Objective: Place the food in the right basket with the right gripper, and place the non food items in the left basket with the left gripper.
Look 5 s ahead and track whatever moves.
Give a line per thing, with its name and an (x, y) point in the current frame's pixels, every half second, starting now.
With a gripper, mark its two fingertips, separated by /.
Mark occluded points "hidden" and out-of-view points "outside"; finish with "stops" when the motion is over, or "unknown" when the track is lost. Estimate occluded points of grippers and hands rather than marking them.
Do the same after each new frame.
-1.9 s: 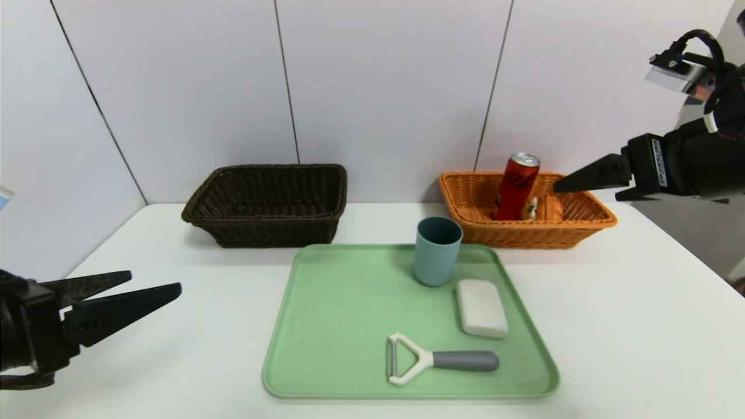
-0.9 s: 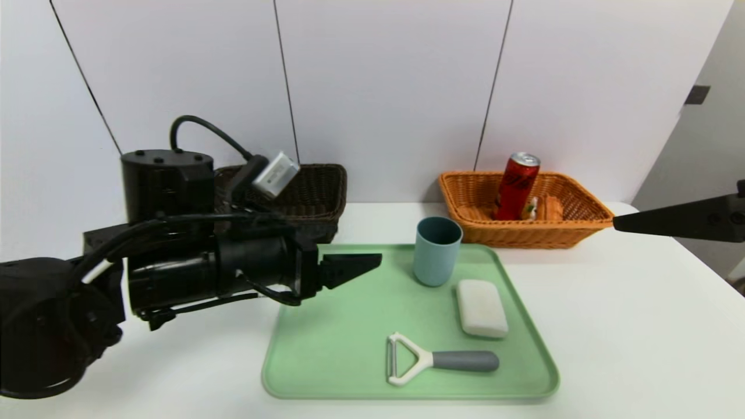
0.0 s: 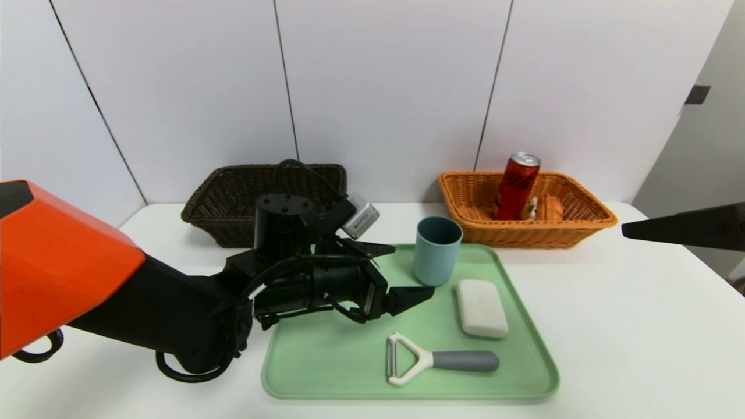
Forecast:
blue cup: (438, 251) (438, 251) (438, 251) (438, 251) (437, 248) (416, 215) (360, 164) (286, 149) (258, 166) (256, 180) (258, 189)
robot's left gripper: (396, 252)/(433, 290) (410, 246)/(447, 280) (420, 237)/(457, 267) (425, 235)/(461, 263) (433, 239)/(456, 256) (423, 213)/(448, 229) (351, 151)/(378, 159) (271, 142)/(296, 145) (249, 166)/(273, 168) (253, 180)/(276, 182) (253, 184)/(278, 186)
robot's right gripper: (632, 232)/(682, 220) (638, 232)/(688, 219) (642, 230)/(693, 219) (644, 230)/(697, 221) (647, 230)/(701, 221) (653, 231)/(707, 223) (654, 233)/(707, 225) (653, 232)/(706, 224) (649, 232)/(702, 224) (643, 234)/(697, 226) (641, 234)/(695, 226)

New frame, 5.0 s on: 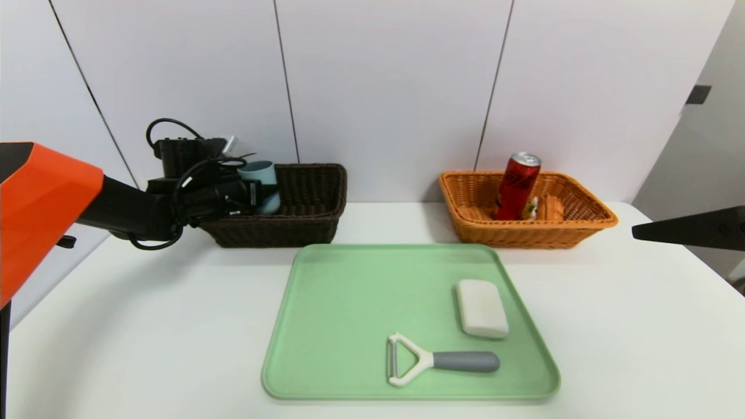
robot's left gripper: (253, 184)/(278, 186) (244, 168)/(277, 170) (224, 130)/(264, 131) (275, 149)/(320, 144) (339, 199)/(397, 198) (387, 235)/(449, 239) (417, 254)/(480, 264) (439, 272)/(502, 286) (443, 280)/(505, 295) (447, 288)/(509, 304) (448, 293)/(509, 310)
robot's right gripper: (641, 234)/(695, 226) (643, 234)/(698, 226) (650, 234)/(704, 226) (655, 239)/(709, 231) (657, 254)/(711, 244) (663, 266)/(717, 254) (666, 276)/(720, 263) (669, 281)/(724, 268) (670, 287)/(725, 274) stops

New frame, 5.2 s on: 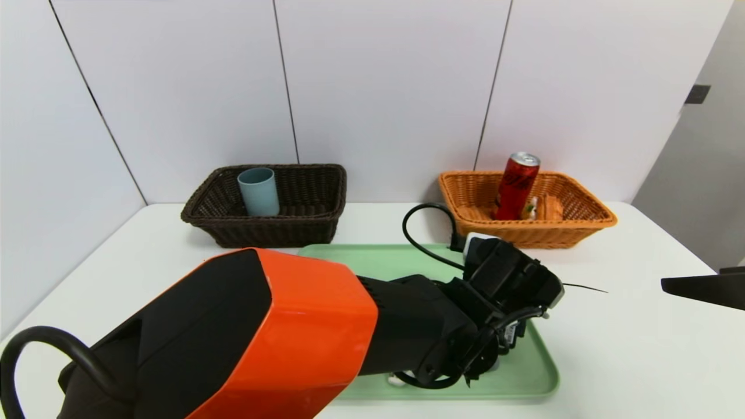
robot's left gripper: (446, 294)/(506, 311) (446, 295)/(506, 313) (445, 291)/(505, 309) (444, 293)/(505, 309) (445, 294)/(505, 309) (456, 298)/(491, 307) (452, 291)/(487, 300) (427, 254)/(462, 260) (337, 189)/(370, 193) (289, 171)/(318, 170) (294, 179)/(320, 177)

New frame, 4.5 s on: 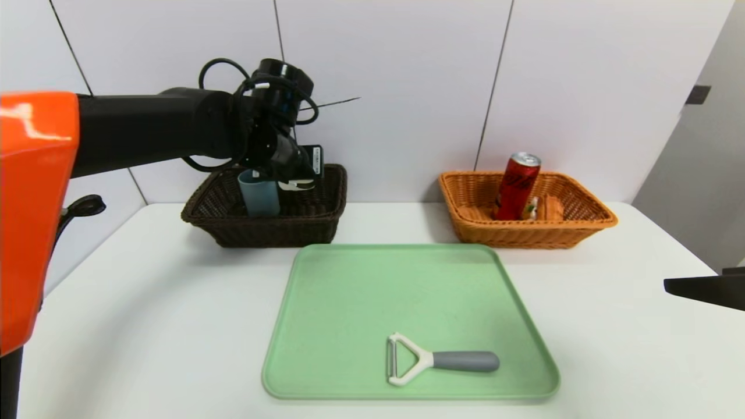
white soap bar: (297, 176) (301, 187) (305, 198) (309, 208) (310, 210) (310, 210) (310, 210) (310, 210) hidden hidden (310, 210)
robot's left gripper: (289, 171)/(318, 170) (294, 180)/(320, 178) (299, 195)/(324, 193) (302, 202)/(326, 201) (299, 203)/(328, 202) (290, 186)/(328, 183) (272, 137)/(321, 133) (319, 149)/(378, 145) (393, 246)/(458, 279) (429, 291)/(481, 366) (448, 315)/(482, 398)
robot's right gripper: (673, 288)/(728, 275) (671, 288)/(726, 276) (668, 289)/(724, 277) (665, 290)/(721, 278) (666, 289)/(722, 277) (667, 288)/(723, 276) (668, 281)/(724, 270) (666, 274)/(721, 263) stops

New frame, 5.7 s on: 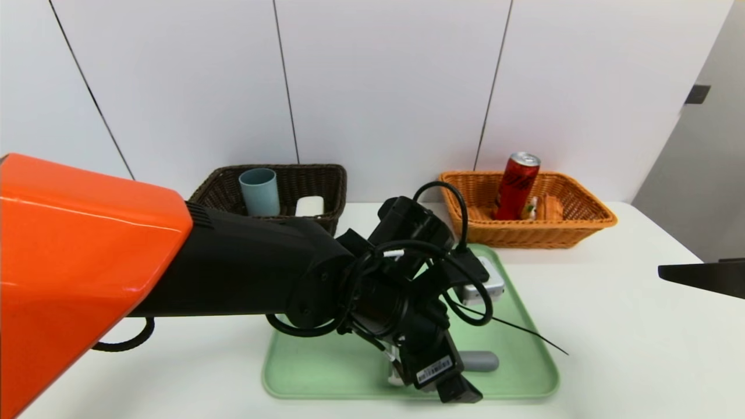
grey-handled peeler: (440, 360) (440, 360) (440, 360) (439, 360) (435, 353) (415, 311) (376, 233) (328, 178) (301, 168) (299, 182) (300, 199)
robot's left gripper: (447, 319)/(479, 390) (444, 316)/(474, 381) (440, 314)/(471, 377) (441, 314)/(470, 373) (450, 337)/(456, 349) (446, 323)/(450, 331) (406, 219)/(411, 224) (334, 158)/(339, 162) (305, 158)/(310, 161) (308, 174)/(313, 177) (309, 180)/(315, 183)

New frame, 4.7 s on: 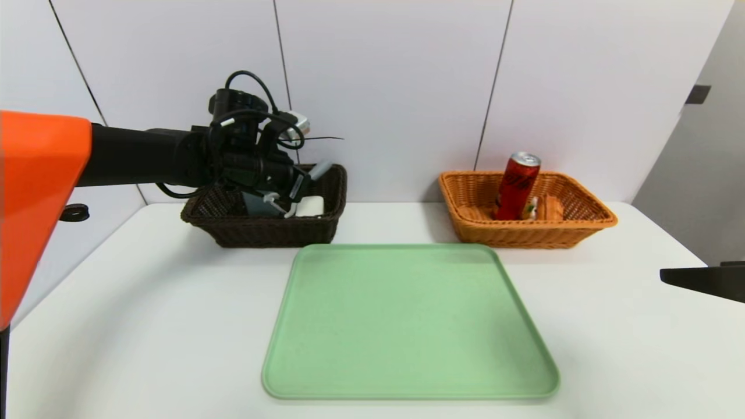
grey-handled peeler: (298, 189) (303, 210) stops
robot's left gripper: (309, 178)/(314, 181) (305, 177)/(321, 187) (295, 161)/(324, 173) (278, 155)/(317, 163) (239, 181)/(292, 182) (162, 211)/(226, 210) (29, 305)/(105, 309) outside/(41, 398) outside outside outside
robot's right gripper: (668, 278)/(726, 269) (668, 279)/(725, 270) (669, 278)/(726, 269) (670, 272)/(728, 264) (678, 268)/(737, 259) (726, 301)/outside outside outside outside outside outside

